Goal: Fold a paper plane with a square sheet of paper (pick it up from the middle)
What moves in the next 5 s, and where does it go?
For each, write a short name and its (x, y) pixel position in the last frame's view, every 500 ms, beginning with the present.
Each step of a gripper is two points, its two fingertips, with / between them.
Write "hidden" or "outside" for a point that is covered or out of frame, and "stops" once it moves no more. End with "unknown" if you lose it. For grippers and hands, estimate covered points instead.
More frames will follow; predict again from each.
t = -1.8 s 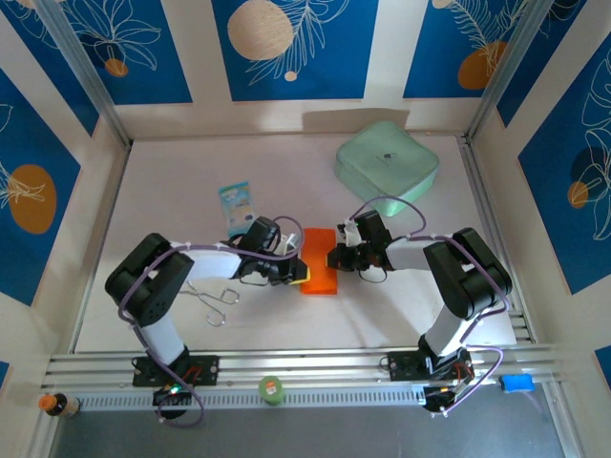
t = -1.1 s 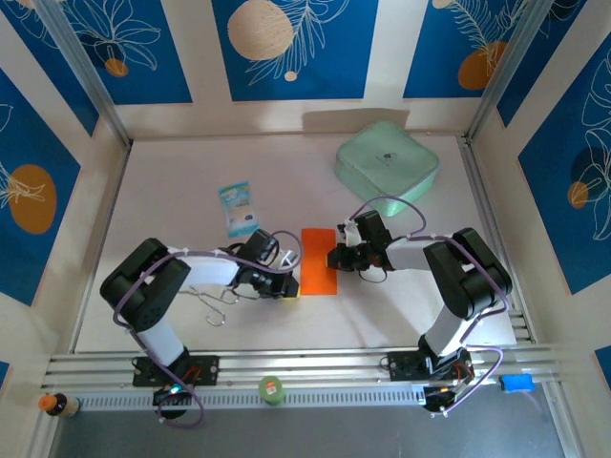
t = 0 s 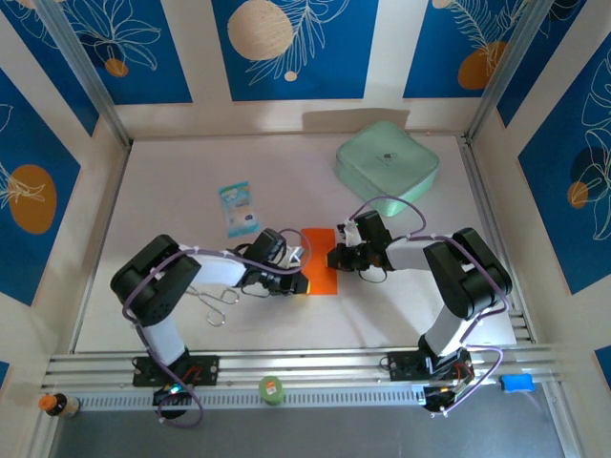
robot's left gripper: (308, 292)/(309, 292) (307, 284)/(309, 284) (317, 255)/(318, 255) (314, 257)/(315, 257) (313, 245)/(314, 245) (309, 232)/(311, 232) (306, 229)/(308, 228) (301, 229)/(306, 227) (310, 245)/(314, 243) stops
robot's right gripper: (329, 263)/(329, 263) (329, 262)/(329, 262) (329, 262)/(329, 262) (329, 262)/(329, 262) (329, 262)/(329, 262) (329, 262)/(329, 262) (328, 263)/(328, 263) (324, 261)/(332, 261) (363, 249)/(365, 250) (348, 267)/(352, 269) (339, 278)/(345, 281)

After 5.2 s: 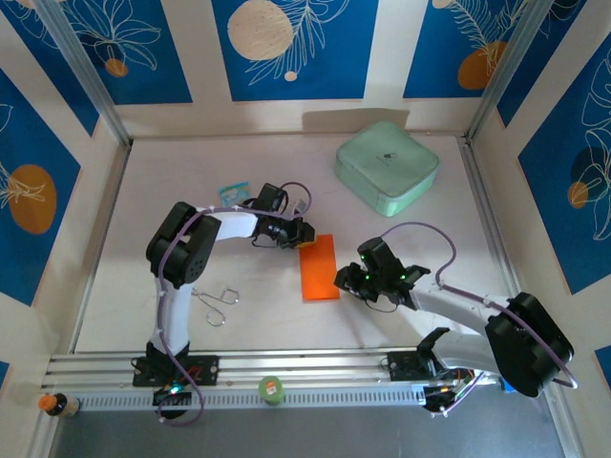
robot's left gripper: (312, 244)/(316, 243) (313, 244)/(316, 243) (313, 244)/(316, 243) (313, 244)/(316, 243) (313, 244)/(316, 242) (313, 244)/(317, 242) (314, 244)/(318, 242) (313, 244)/(318, 241) (307, 236)/(314, 235) (322, 274)/(330, 286) (329, 284)/(338, 303)
robot's right gripper: (338, 281)/(346, 285) (335, 281)/(343, 286) (332, 283)/(340, 289) (330, 270)/(337, 276) (329, 266)/(335, 271) (329, 259)/(333, 263) (328, 261)/(331, 263) (327, 261)/(330, 264) (329, 264)/(329, 264) (335, 264)/(335, 264) (335, 264)/(335, 265)

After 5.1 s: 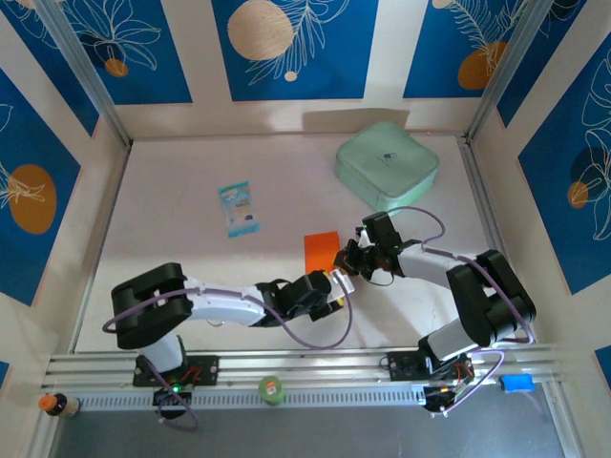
robot's left gripper: (329, 281)/(338, 299) (330, 281)/(334, 289) (331, 285)/(332, 285) (334, 277)/(334, 277) (332, 281)/(332, 281) (331, 281)/(332, 282) (330, 282)/(331, 283) (326, 278)/(327, 279) (321, 276)/(322, 277) stops
robot's right gripper: (335, 264)/(335, 265) (335, 264)/(335, 264) (336, 260)/(339, 262) (348, 266)/(349, 267) (340, 283)/(340, 283) stops

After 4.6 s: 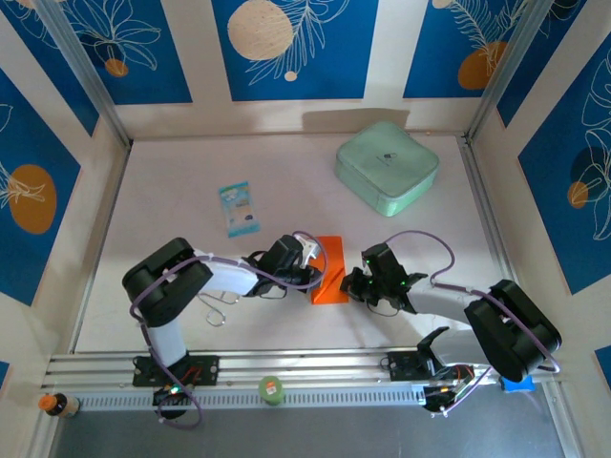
robot's right gripper: (343, 287)/(343, 287) (340, 286)/(340, 286) (337, 291)/(337, 291) (337, 291)/(337, 291) (338, 291)/(338, 291) (338, 291)/(338, 291) (338, 291)/(338, 291) (338, 291)/(338, 291) (342, 278)/(342, 278) (334, 271)/(334, 272) (331, 270)/(331, 270)

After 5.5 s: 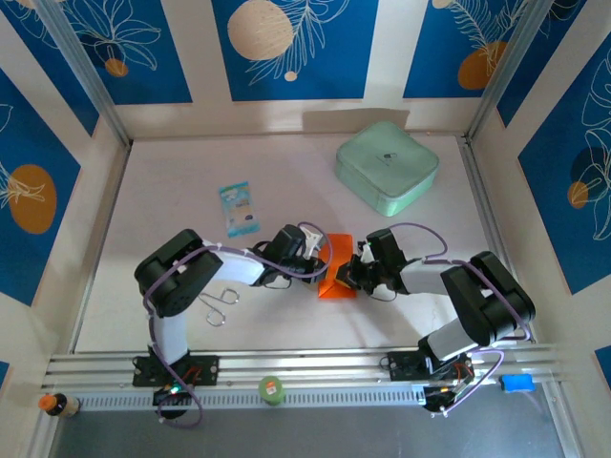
robot's left gripper: (326, 272)/(327, 272) (326, 272)/(327, 272) (326, 272)/(327, 273) (326, 272)/(327, 273) (326, 272)/(327, 273) (326, 272)/(327, 273) (326, 272)/(327, 273) (326, 272)/(327, 273) (317, 265)/(326, 268) (333, 275)/(334, 275) (339, 279)/(340, 279)
robot's right gripper: (337, 277)/(337, 277) (340, 264)/(340, 264) (345, 267)/(345, 267) (350, 265)/(350, 265) (341, 255)/(341, 255) (335, 274)/(335, 274) stops

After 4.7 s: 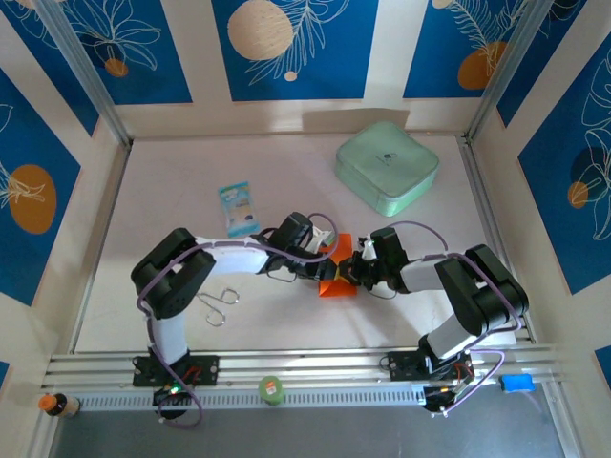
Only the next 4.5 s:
robot's left gripper: (337, 278)/(338, 278) (337, 282)/(337, 282) (335, 285)/(335, 285) (333, 289)/(333, 289) (330, 295)/(330, 295) (329, 297)/(330, 297) (326, 302)/(326, 302) (327, 300)/(327, 300) (336, 291)/(336, 291) (326, 301)/(326, 301)

